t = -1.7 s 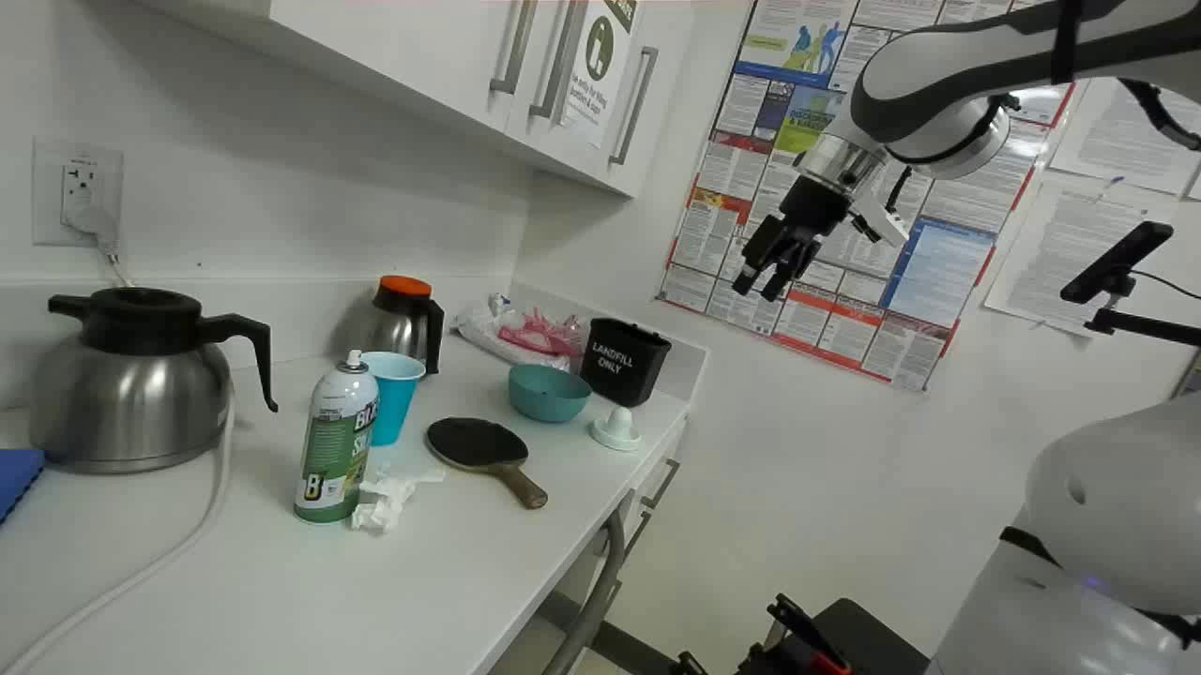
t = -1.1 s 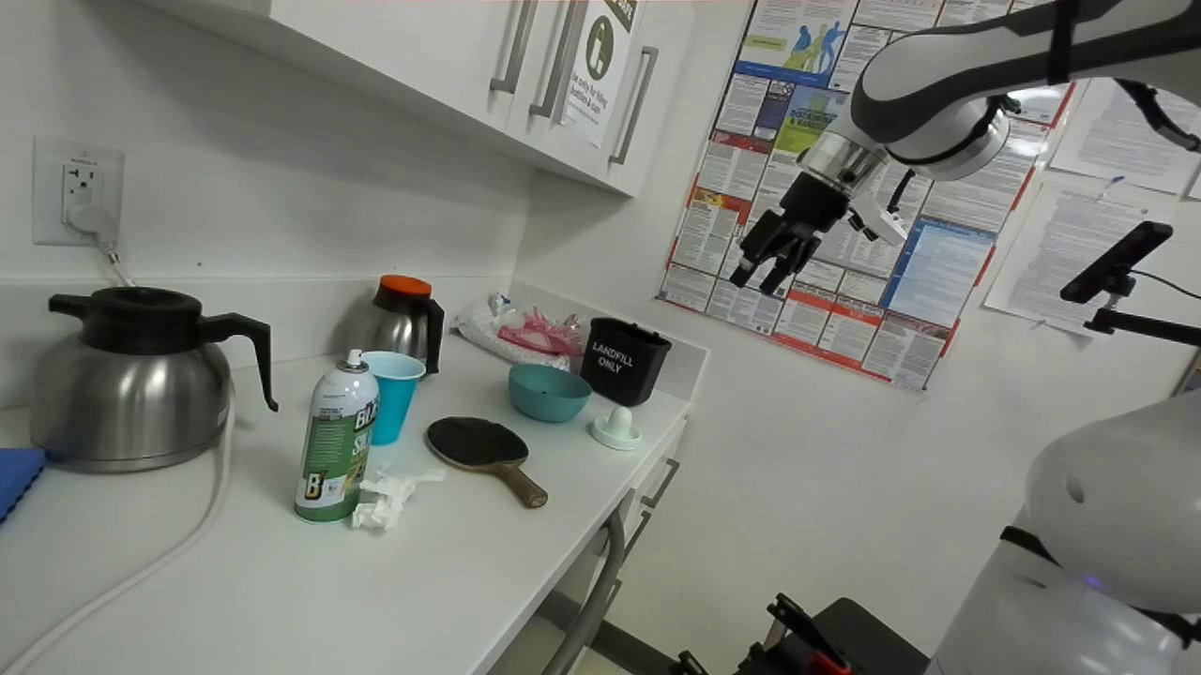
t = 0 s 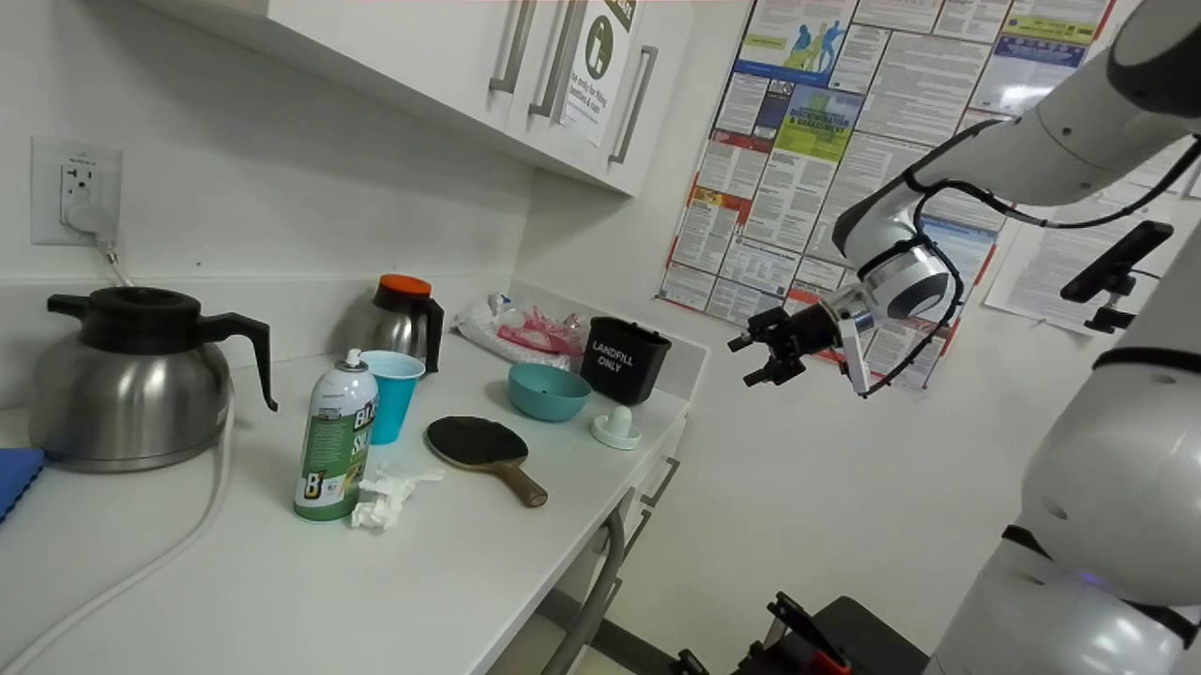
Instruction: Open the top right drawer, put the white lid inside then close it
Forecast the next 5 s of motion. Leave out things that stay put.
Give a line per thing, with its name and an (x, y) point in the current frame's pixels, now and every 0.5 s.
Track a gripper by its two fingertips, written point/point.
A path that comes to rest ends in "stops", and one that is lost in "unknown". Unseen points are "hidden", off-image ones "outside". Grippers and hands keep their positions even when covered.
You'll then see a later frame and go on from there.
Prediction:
gripper: (744, 383)/(730, 352) (740, 393)/(727, 363) (745, 402)/(732, 366) (740, 445)/(735, 405) (730, 484)/(728, 444) (722, 495)/(720, 455) (712, 500)/(712, 461) (695, 523)/(696, 485) (678, 515)/(684, 478) (663, 502)/(671, 468) (655, 491)/(659, 477)

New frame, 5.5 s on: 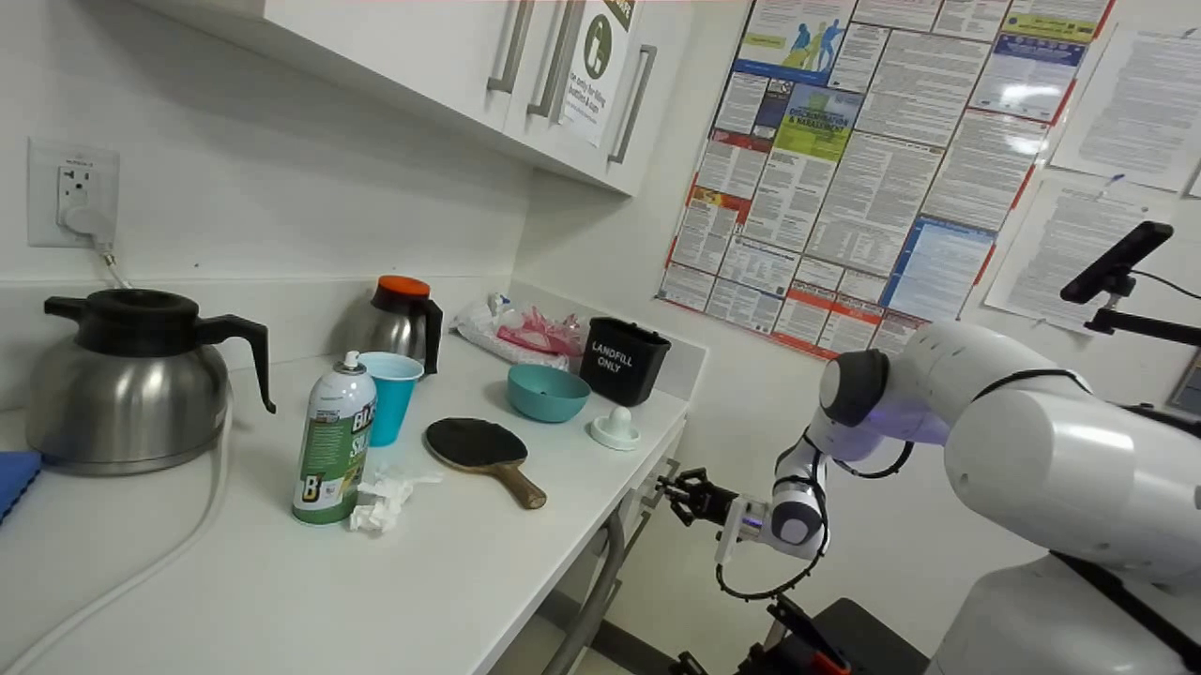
wooden drawer with white front: (646, 487) (654, 494) (668, 505) (687, 514) (701, 520) (708, 523) (714, 526) stops
gripper: (656, 488)/(658, 481) (673, 496)/(675, 489) (710, 513)/(712, 507) (745, 530)/(747, 523) (779, 546)/(782, 539) (794, 563)/(800, 546) (806, 575)/(815, 537) (854, 543)/(855, 503) (834, 490)/(830, 455) (781, 445)/(776, 420) (723, 412)/(710, 401)

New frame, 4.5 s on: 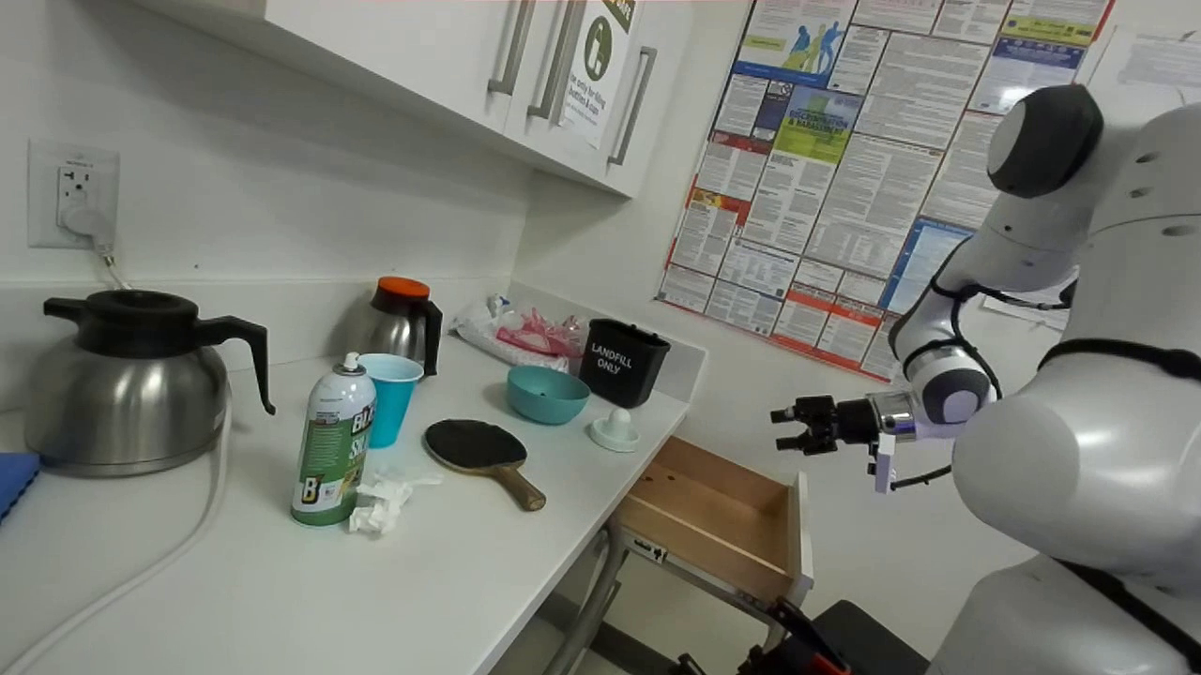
white lid: (616, 431) (616, 431) (616, 431) (616, 431) (616, 431) (616, 431) (616, 431) (616, 431) (618, 430) (635, 426) (680, 432)
gripper: (778, 443)/(772, 419) (719, 410)/(705, 400) (676, 404)/(656, 403) (666, 414)/(643, 414) (664, 412)/(640, 413) (653, 409)/(628, 415) (643, 412)/(619, 421) (635, 414)/(612, 423) (621, 419)/(608, 424) (635, 418)/(621, 421) (688, 421)/(673, 423)

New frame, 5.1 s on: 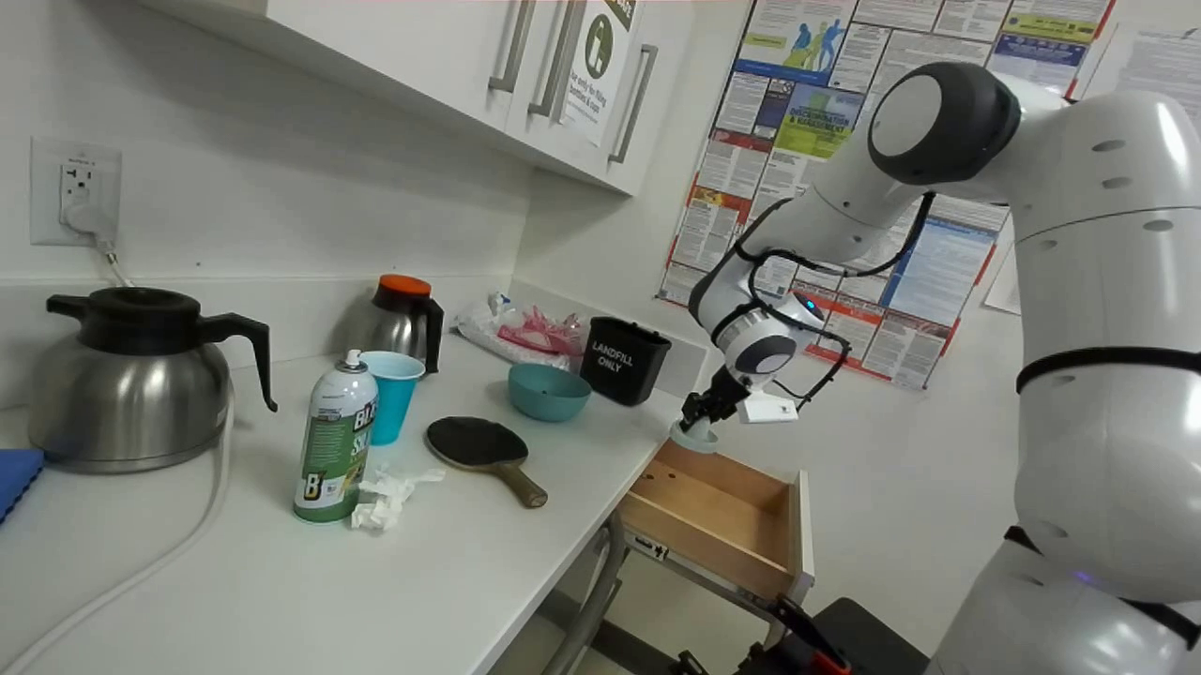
white lid: (694, 435) (719, 475) (704, 496) (692, 505) stops
gripper: (700, 427)/(684, 428) (726, 468)/(709, 468) (713, 497)/(695, 495) (702, 497)/(678, 495) (731, 462)/(697, 461) (772, 437)/(739, 435) (796, 444)/(768, 428) (811, 469)/(787, 443) (824, 502)/(800, 473) (816, 521)/(806, 504) (810, 513)/(809, 513)

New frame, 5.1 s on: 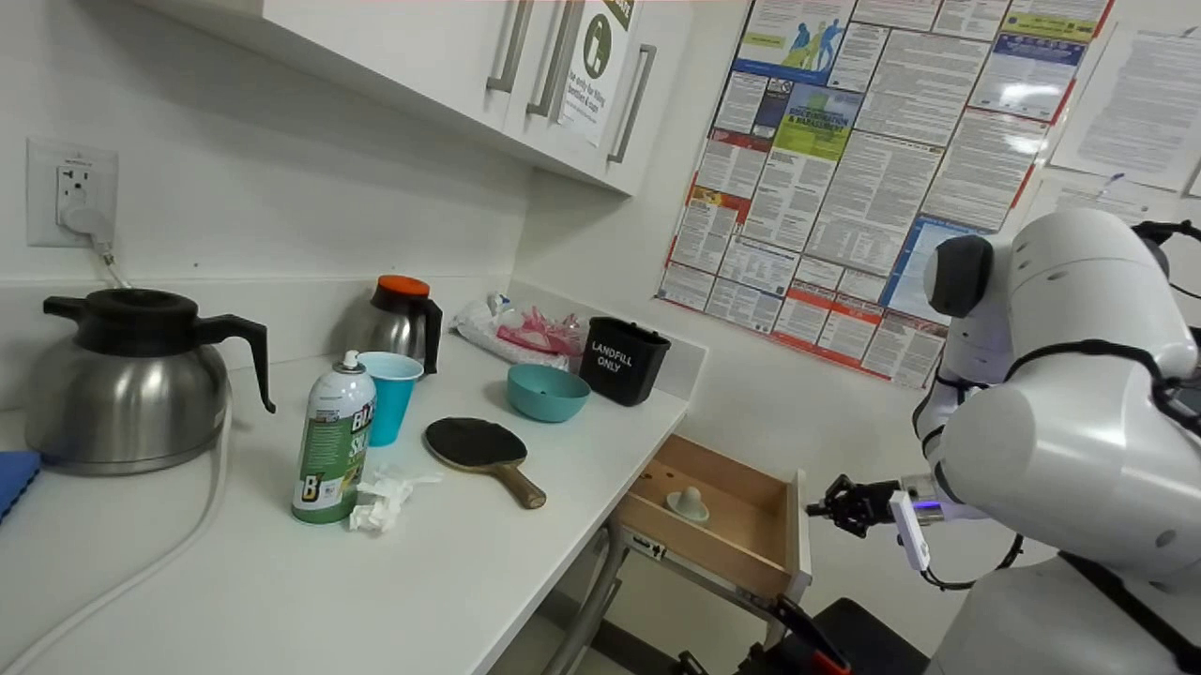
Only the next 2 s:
wooden drawer with white front: (715, 525) (702, 521) (676, 510) (663, 501) (651, 491)
white lid: (687, 504) (669, 496) (632, 478) hidden hidden
gripper: (808, 512)/(808, 512) (787, 503)/(787, 503) (742, 484)/(742, 484) (691, 462)/(691, 462) (664, 452)/(664, 452)

